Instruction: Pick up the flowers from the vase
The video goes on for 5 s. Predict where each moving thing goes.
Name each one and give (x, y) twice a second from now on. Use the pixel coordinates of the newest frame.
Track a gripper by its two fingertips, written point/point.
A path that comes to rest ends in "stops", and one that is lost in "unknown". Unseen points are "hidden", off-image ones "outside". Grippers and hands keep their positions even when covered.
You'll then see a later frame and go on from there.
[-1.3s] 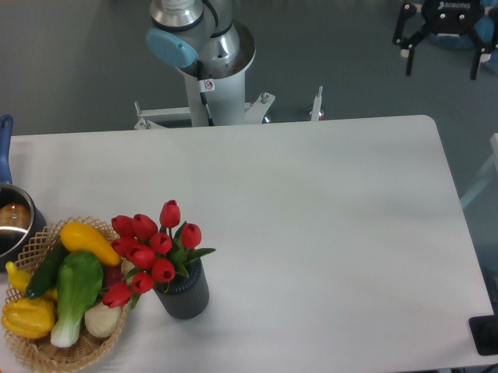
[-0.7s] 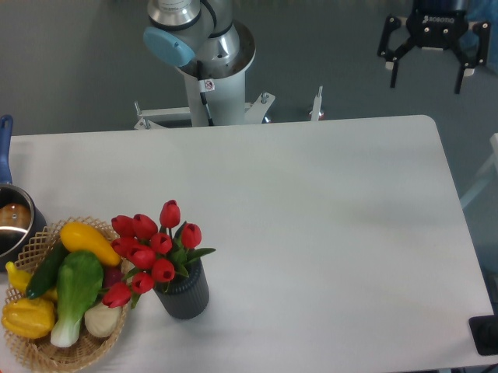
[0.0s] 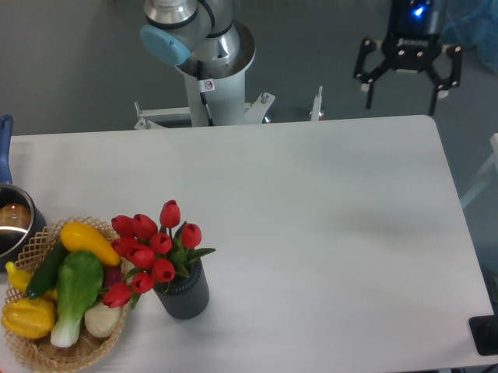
bouquet of red tulips: (155, 254) (155, 254) (155, 254) (155, 254) (155, 254) (155, 254) (155, 254) (154, 254) (151, 256) (146, 256) (144, 256)
gripper: (430, 113)/(372, 108) (366, 155)/(311, 139) (309, 200)/(264, 174) (254, 230)/(218, 199) (240, 255)/(204, 221) (228, 268)/(191, 233) (204, 274)/(170, 237) (188, 275)/(156, 237) (180, 279)/(153, 246) (168, 277)/(148, 250) (164, 273)/(151, 255)

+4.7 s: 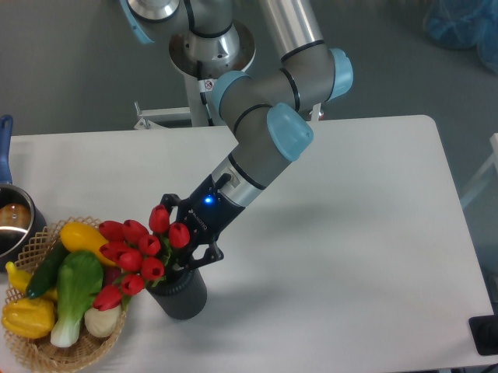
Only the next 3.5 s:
bouquet of red tulips: (144, 256) (145, 255) (152, 246) (154, 232) (153, 216) (149, 198) (161, 186) (183, 175)
gripper: (165, 274)/(149, 254) (165, 273)/(152, 256) (169, 267)/(156, 250) (175, 254)/(161, 237) (166, 239)/(150, 221) (159, 227)/(142, 208) (170, 215)/(152, 195) (183, 205)/(163, 184)

